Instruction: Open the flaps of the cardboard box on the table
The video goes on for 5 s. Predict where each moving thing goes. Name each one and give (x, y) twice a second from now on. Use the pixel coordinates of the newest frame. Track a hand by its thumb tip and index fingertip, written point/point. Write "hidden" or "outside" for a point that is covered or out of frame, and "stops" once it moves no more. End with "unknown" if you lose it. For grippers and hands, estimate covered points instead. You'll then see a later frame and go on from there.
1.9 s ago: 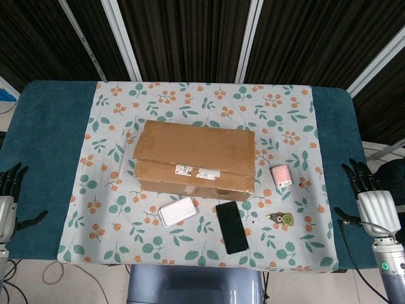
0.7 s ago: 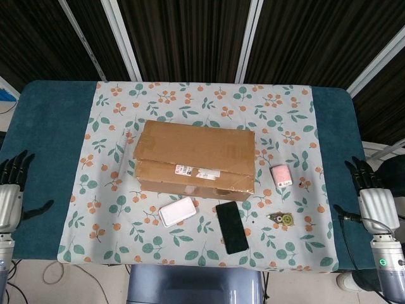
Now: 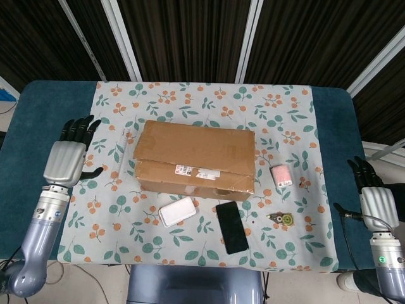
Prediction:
brown cardboard box: (195, 160) (195, 160) (195, 160) (196, 155) (197, 143) (195, 160) stops
left robot hand: (103, 168)/(101, 120) (131, 161)/(136, 115) (148, 158)/(158, 112) (156, 124)/(168, 82) (160, 96)/(171, 53) (155, 85)/(163, 42) (154, 111)/(169, 85) (161, 127)/(175, 110) (166, 139)/(179, 123) (167, 143)/(179, 129) (168, 145)/(181, 132)

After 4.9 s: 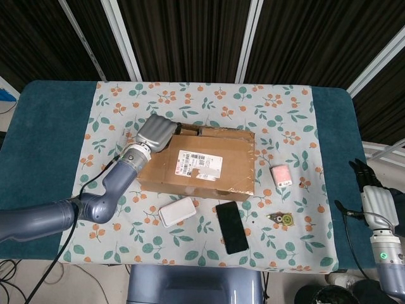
brown cardboard box: (195, 160) (196, 160) (196, 160) (196, 161) (194, 173) (194, 179) (195, 171) stops
left robot hand: (167, 144)/(179, 132) (171, 146)/(185, 132) (177, 153)/(193, 138) (187, 172)/(206, 159) (192, 189)/(213, 179) (187, 188)/(206, 164) (150, 174)/(160, 126) (89, 178)/(81, 130) (56, 189)/(36, 144) (52, 190)/(28, 146) (52, 190)/(28, 146)
right robot hand: (335, 201)/(349, 161) (334, 201)/(347, 162) (333, 201)/(346, 163) (333, 201)/(346, 163) (333, 201)/(346, 163) (333, 201)/(346, 163) (333, 201)/(346, 163) (330, 191)/(337, 154) (297, 168)/(291, 138) (234, 150)/(215, 136) (218, 156)/(201, 145)

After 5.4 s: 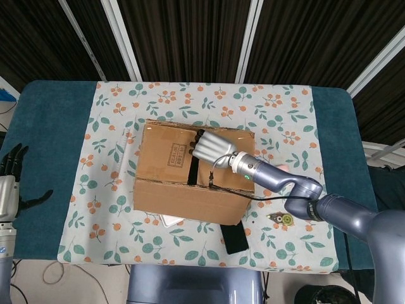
brown cardboard box: (195, 171) (195, 171) (195, 171) (195, 171) (195, 170) (197, 168) (200, 165) (204, 165) stops
right robot hand: (206, 161)/(190, 152) (201, 165)/(185, 156) (202, 165)/(189, 158) (208, 164)/(198, 156) (215, 161)/(204, 153) (220, 157)/(211, 148) (226, 154)/(217, 144) (232, 152)/(221, 138) (239, 149)/(224, 127) (247, 149)/(231, 127) (257, 146)/(241, 123)

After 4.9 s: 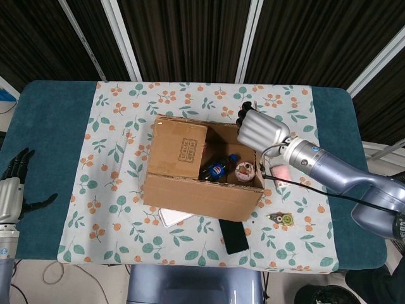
brown cardboard box: (205, 167) (208, 167) (217, 167) (214, 167) stops
left robot hand: (57, 194)/(35, 150) (57, 194)/(35, 150) (58, 194)/(35, 151) (59, 194)/(40, 150) (76, 182)/(70, 138) (123, 154)/(141, 129) (177, 156)/(202, 141) (201, 170)/(220, 153) (200, 171)/(214, 157) (200, 168)/(214, 154) (191, 157)/(211, 146)
right robot hand: (254, 147)/(238, 123) (269, 143)/(253, 120) (297, 143)/(282, 119) (318, 169)/(309, 124) (334, 181)/(338, 139) (338, 185)/(343, 148) (341, 184)/(347, 148) (344, 183)/(351, 148) (345, 181)/(349, 148) (344, 181)/(347, 149) (342, 182)/(345, 151)

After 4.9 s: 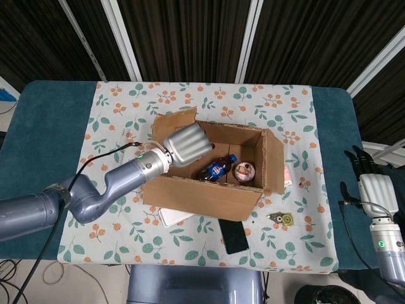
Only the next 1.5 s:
brown cardboard box: (212, 166) (211, 165) (209, 164) (202, 165)
left robot hand: (194, 158)/(213, 147) (175, 151)/(195, 138) (141, 152)/(162, 137) (95, 152)/(117, 135)

